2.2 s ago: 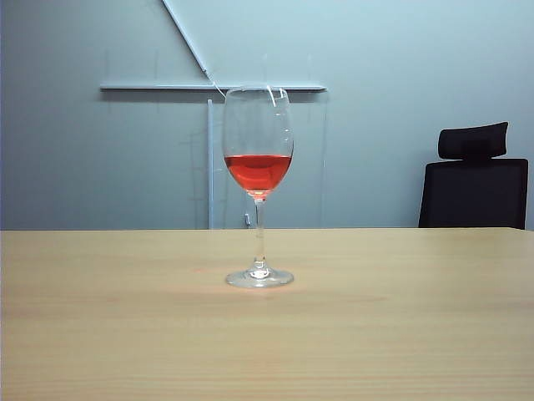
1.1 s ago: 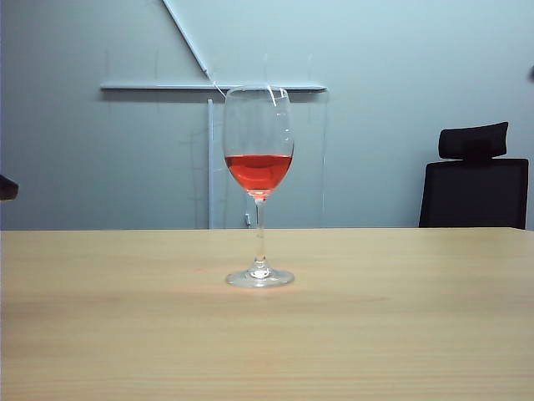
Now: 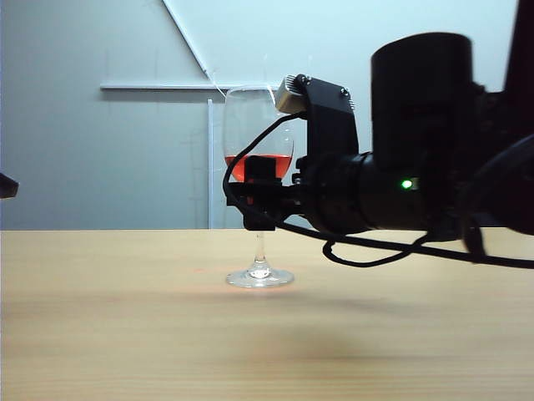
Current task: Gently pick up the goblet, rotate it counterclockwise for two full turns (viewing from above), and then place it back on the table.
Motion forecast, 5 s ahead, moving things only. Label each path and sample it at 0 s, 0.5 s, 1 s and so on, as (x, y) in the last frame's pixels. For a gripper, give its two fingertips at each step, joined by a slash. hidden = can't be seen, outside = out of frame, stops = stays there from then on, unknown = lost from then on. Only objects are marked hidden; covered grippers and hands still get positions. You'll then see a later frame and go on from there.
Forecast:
goblet with red liquid: (259, 184) (259, 184) (259, 184) (259, 184) (259, 183) (263, 178) (281, 162) (282, 154) (280, 142) (304, 103) (309, 140)
robot's right gripper: (239, 201)/(283, 204) (226, 216)/(269, 217) (232, 212)/(265, 213) (242, 212)/(255, 212) (246, 213)/(252, 213) (248, 212)/(252, 212) (264, 182)/(268, 184) (282, 195)/(286, 196) (277, 186)/(281, 185) (290, 142)/(294, 143) (291, 176)/(295, 178)

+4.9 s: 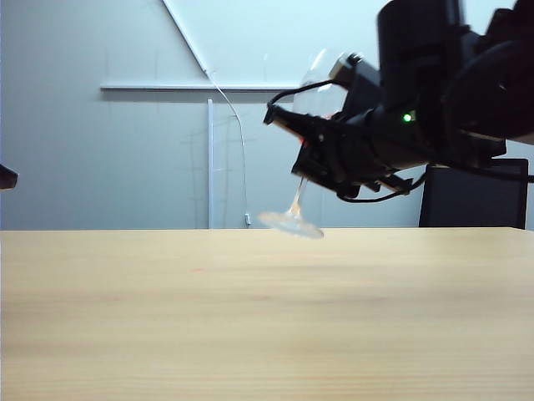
goblet with red liquid: (315, 140) (268, 146) (251, 146) (263, 140) (276, 160) (265, 169) (260, 179) (258, 185) stops
robot's left gripper: (16, 181)/(16, 181) (16, 181)/(16, 181) (16, 181)/(16, 181) (16, 181)/(16, 181) (15, 172)/(15, 172) (15, 168)/(15, 168) (15, 168)/(15, 168) (15, 168)/(15, 168) (14, 168)/(14, 168) outside outside
robot's right gripper: (296, 170)/(299, 172) (255, 177)/(259, 177) (245, 180)/(249, 179) (262, 156)/(266, 157) (271, 192)/(274, 193) (252, 202)/(256, 202) (246, 211)/(249, 211) (244, 209)/(256, 209) (265, 198)/(286, 199) (348, 101)/(348, 101) (458, 24)/(458, 24)

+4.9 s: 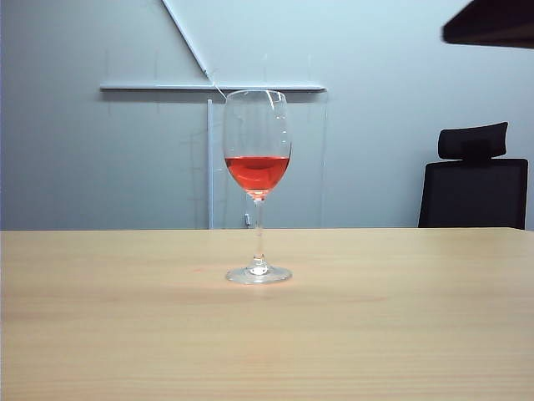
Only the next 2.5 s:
robot's right gripper: (444, 27)/(444, 27) outside outside outside outside outside

